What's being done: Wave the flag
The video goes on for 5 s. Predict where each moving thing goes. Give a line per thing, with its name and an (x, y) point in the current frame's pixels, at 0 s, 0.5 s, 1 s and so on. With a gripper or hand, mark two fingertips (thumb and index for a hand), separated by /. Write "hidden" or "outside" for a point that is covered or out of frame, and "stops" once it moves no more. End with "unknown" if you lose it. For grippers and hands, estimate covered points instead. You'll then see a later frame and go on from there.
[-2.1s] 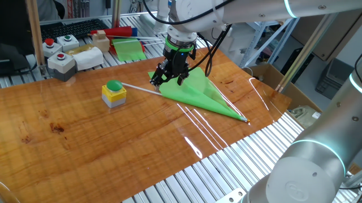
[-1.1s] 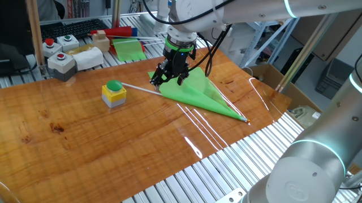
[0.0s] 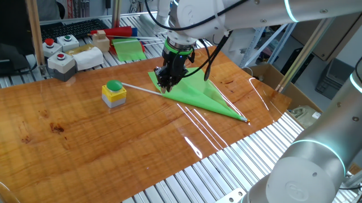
gripper: (162, 93)/(167, 91) (164, 92)/(164, 92) (164, 94)/(164, 94) (159, 92)/(159, 92) (155, 88)/(155, 88) (152, 83)/(152, 83) (151, 77)/(151, 77) (150, 75)/(150, 75) stops

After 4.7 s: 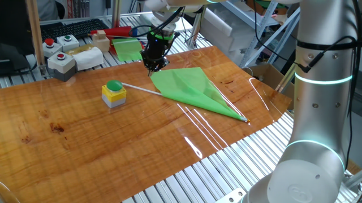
gripper: (149, 76)/(149, 76) (148, 76)/(148, 76) (148, 76)/(148, 76) (148, 76)/(148, 76) (148, 76)/(148, 76) (145, 78)/(145, 78) (142, 78)/(145, 82) (141, 78)/(145, 84) (141, 80)/(144, 86) (140, 82)/(143, 88) (140, 83)/(142, 89)

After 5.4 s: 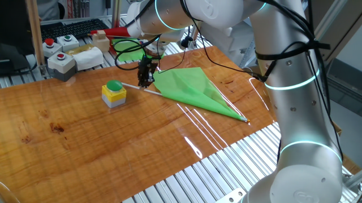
gripper: (140, 86)/(141, 89) (140, 86)/(141, 89) (140, 86)/(141, 89) (140, 86)/(141, 89) (140, 85)/(141, 89) (140, 74)/(143, 79) (139, 76)/(142, 82) (138, 78)/(142, 87) (138, 82)/(142, 91) (138, 83)/(142, 92) (138, 85)/(141, 91)

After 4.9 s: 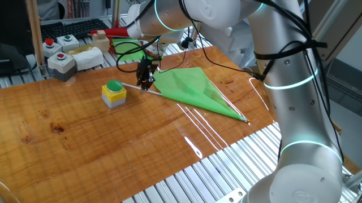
green flag on white stick: (190, 92) (190, 91) (189, 86) (188, 77) (187, 74) (189, 68) (192, 62) (196, 58) (188, 49) (180, 40) (166, 40)
gripper: (139, 85)/(141, 91) (139, 86)/(141, 91) (140, 88)/(140, 89) (139, 87)/(140, 88) (142, 83)/(142, 84) (146, 78)/(146, 78) (151, 73)/(151, 74) (156, 70)/(157, 71) (159, 70)/(160, 70) (160, 70)/(161, 71) (162, 74)/(163, 74)

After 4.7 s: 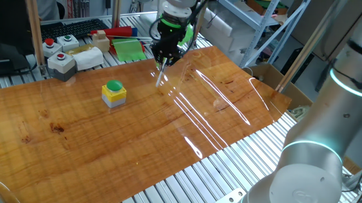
green flag on white stick: (178, 38) (158, 41) (139, 43) (132, 45) (132, 46) (150, 44) (174, 40) (183, 38) (174, 40) (151, 41) (140, 42)
gripper: (161, 71)/(162, 71) (162, 75)/(163, 75) (164, 78)/(165, 78) stops

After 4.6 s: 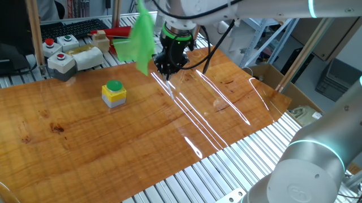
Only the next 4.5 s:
green flag on white stick: (146, 41) (138, 43) (131, 44) (131, 44) (129, 44) (130, 45) (130, 49) (132, 53) stops
human hand: outside outside outside outside outside outside (44, 24)/(49, 20) (70, 18)/(77, 15) (81, 18)/(90, 16) (81, 18)/(91, 17)
gripper: (164, 80)/(165, 80) (164, 80)/(165, 80) (164, 80)/(165, 80) (165, 80)/(166, 80) (162, 78)/(163, 78) (161, 78)/(162, 78) (163, 83)/(164, 83) (165, 87)/(166, 87) stops

